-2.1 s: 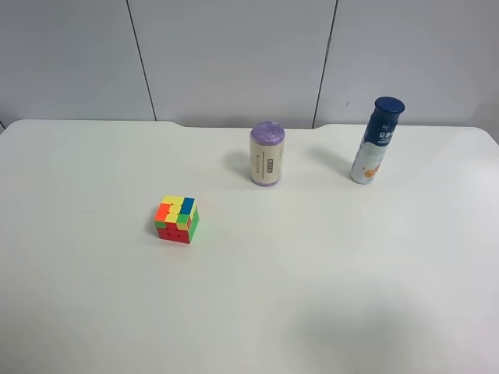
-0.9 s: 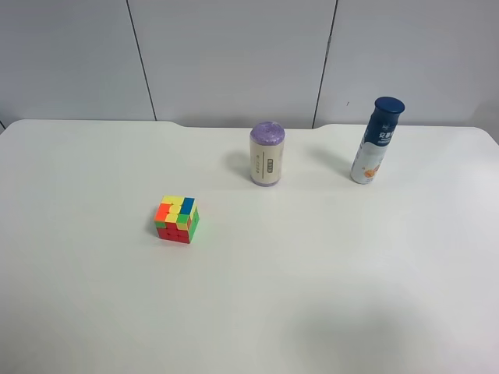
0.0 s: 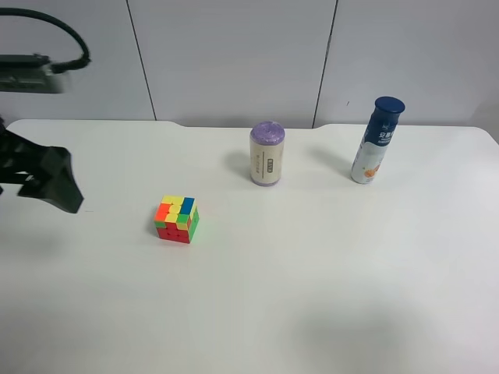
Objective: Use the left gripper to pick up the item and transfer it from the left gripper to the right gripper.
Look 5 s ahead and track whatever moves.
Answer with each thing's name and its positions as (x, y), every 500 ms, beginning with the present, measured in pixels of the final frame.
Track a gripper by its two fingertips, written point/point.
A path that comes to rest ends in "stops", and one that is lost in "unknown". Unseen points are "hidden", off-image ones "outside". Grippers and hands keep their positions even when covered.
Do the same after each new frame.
multicolored Rubik's cube: (177, 220) (177, 220) (177, 220) (177, 220) (177, 220) (177, 220) (177, 221) (176, 180) (207, 173) (257, 177) (266, 178)
left gripper: (1, 192)/(78, 211) (96, 188)/(165, 198) (131, 194)/(194, 204) (142, 209)/(202, 220) (149, 215)/(206, 225) (154, 218)/(204, 226) (158, 219)/(196, 228) (152, 175)/(194, 186) (195, 168)/(224, 185) (253, 163)/(269, 191) (260, 160)/(275, 195)

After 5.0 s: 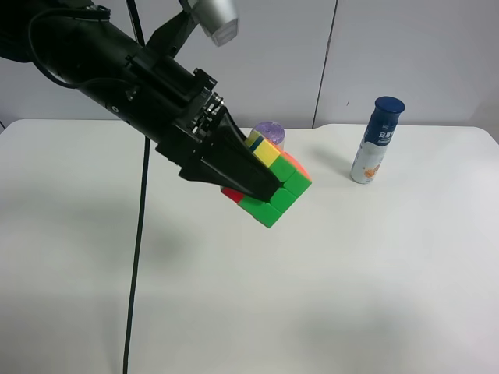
multicolored Rubik's cube: (266, 178) (245, 195) (241, 199) (243, 197) (246, 191) (246, 188) stops
left gripper: (260, 160)/(275, 195) (242, 166)/(249, 218) (238, 167)/(242, 223) (241, 164)/(241, 223) (244, 156)/(243, 218) (244, 154)/(245, 215) (243, 152)/(246, 211) (245, 151)/(246, 212) (247, 151)/(245, 217) (250, 151)/(244, 222) (225, 122)/(222, 198)
right gripper: outside outside outside (434, 153)/(491, 193) (323, 78)/(358, 161) (284, 104)/(325, 183) (246, 130)/(293, 205) (228, 146)/(275, 212) (229, 154)/(271, 207) (230, 161)/(268, 201) (230, 163)/(267, 199)

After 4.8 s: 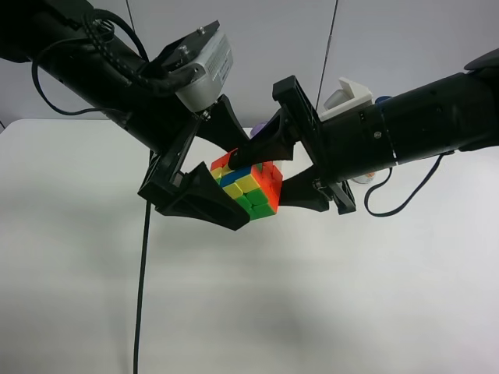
multicolored Rubik's cube: (244, 186) (244, 186) (244, 186) (244, 186) (244, 186) (245, 189) (274, 208) (353, 202) (389, 206) (389, 221) (387, 227)
left gripper: (251, 151)/(244, 224) (198, 90)/(198, 170) (43, 60)/(54, 153) outside outside outside outside outside outside outside outside
right gripper: (230, 163)/(267, 199) (230, 163)/(267, 199) (230, 163)/(267, 199) (230, 163)/(267, 199) (230, 163)/(267, 199) (230, 166)/(268, 202) (256, 195)/(296, 216) (331, 199)/(374, 202) (369, 206)/(409, 201) (371, 222)/(406, 215) (369, 229)/(414, 221)

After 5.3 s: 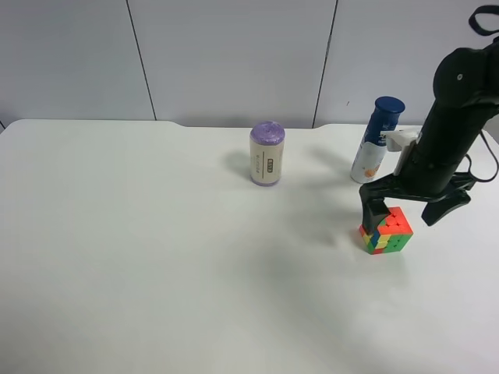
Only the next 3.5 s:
right gripper: (368, 233)/(427, 224) (414, 216)/(486, 204) outside outside outside outside outside outside

